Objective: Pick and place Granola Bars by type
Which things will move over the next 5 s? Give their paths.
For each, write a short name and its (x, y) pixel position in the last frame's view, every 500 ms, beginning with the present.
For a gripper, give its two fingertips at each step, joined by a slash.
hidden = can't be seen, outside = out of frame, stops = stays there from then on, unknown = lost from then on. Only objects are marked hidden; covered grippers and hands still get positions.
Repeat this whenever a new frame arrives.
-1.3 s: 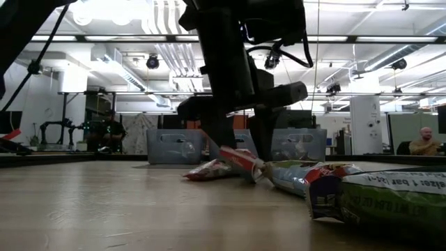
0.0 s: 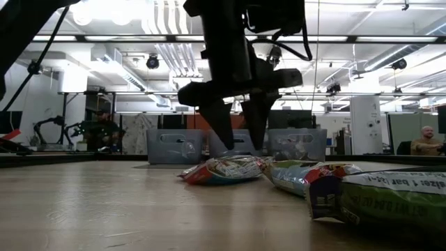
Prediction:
robot's left gripper: (230, 145)/(255, 145) (227, 150)/(252, 151) (227, 153)/(252, 153) (222, 164)/(247, 164) (222, 166)/(248, 166) (222, 167)/(247, 166) (225, 167)/(243, 167) (225, 169)/(240, 169) (223, 173)/(238, 173) stops

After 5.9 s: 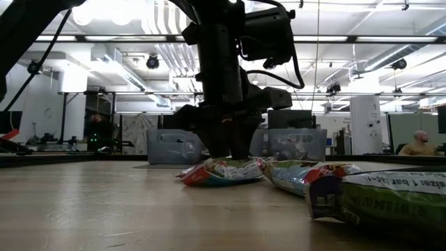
red and white granola bar: (213, 169) (213, 169) (213, 169) (214, 167) (216, 165) (218, 167) stops
robot's left gripper: (226, 174)/(237, 173) (226, 174)/(237, 173) (226, 173)/(237, 173) (226, 170)/(238, 169) (227, 158)/(238, 156) (229, 157)/(238, 156) (241, 162)/(250, 160) (240, 165)/(255, 162) (241, 166)/(259, 162) (235, 170)/(253, 168) (234, 174)/(251, 172)

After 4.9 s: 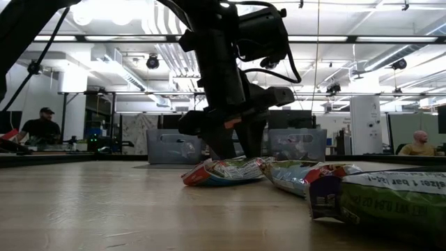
red and white granola bar: (222, 168) (222, 168) (221, 168) (220, 168) (215, 167) (214, 165) (214, 155) (216, 128) (207, 93) (190, 101) (178, 122)
robot's left gripper: (233, 174)/(250, 172) (237, 172)/(255, 169) (229, 178)/(247, 177) (225, 180)/(239, 179) (221, 181)/(227, 181) (223, 169)/(229, 169) (223, 168)/(227, 167) (222, 138)/(226, 138) (213, 94)/(216, 93) (193, 101)/(195, 100) (183, 120)/(186, 120)

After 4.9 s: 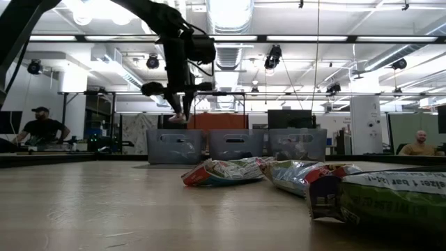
red and white granola bar: (178, 119) (178, 142) (179, 147) stops
robot's left gripper: (182, 119)/(184, 119) (179, 126)/(185, 126) (184, 125)/(193, 124) (204, 76)/(213, 70) outside outside outside (254, 49)/(273, 25) (255, 54)/(273, 29) (256, 59)/(273, 36) (253, 97)/(274, 76)

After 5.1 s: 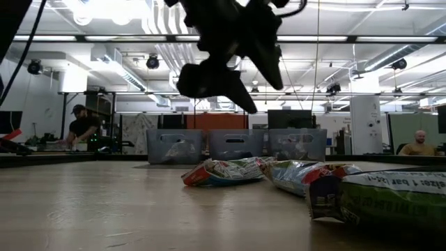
robot's left gripper: (252, 107)/(274, 86) (251, 107)/(274, 91) (244, 108)/(267, 97) (238, 124)/(260, 115) (232, 136)/(255, 129) (238, 145)/(261, 139) (240, 152)/(262, 146) (237, 126)/(258, 118) (231, 50)/(232, 50) outside (164, 10)/(164, 10)

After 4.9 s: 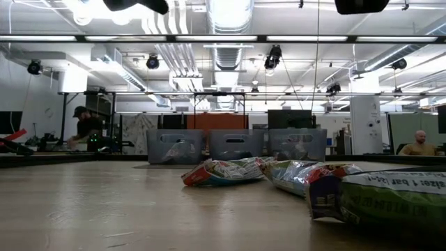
light blue and red granola bar: (307, 178) (307, 178) (307, 178) (307, 178) (307, 178) (306, 178) (304, 178) (306, 159) (301, 123) (260, 61) (221, 58)
robot's left gripper: (167, 9)/(167, 9) (149, 6)/(149, 6) (146, 6)/(146, 6) (146, 7)/(146, 7) (139, 15)/(139, 15) (137, 17)/(137, 17) (137, 17)/(137, 17) (137, 17)/(137, 17) (137, 16)/(137, 16) (137, 3)/(137, 3) (129, 19)/(129, 18)
robot's right gripper: outside (270, 12)/(292, 36) (262, 67)/(314, 100) (282, 147)/(333, 160) (295, 186)/(340, 191) (271, 181)/(317, 190) (280, 194)/(313, 199) (297, 197)/(309, 199) (296, 133)/(304, 136) (252, 66)/(258, 70) (212, 62)/(216, 65)

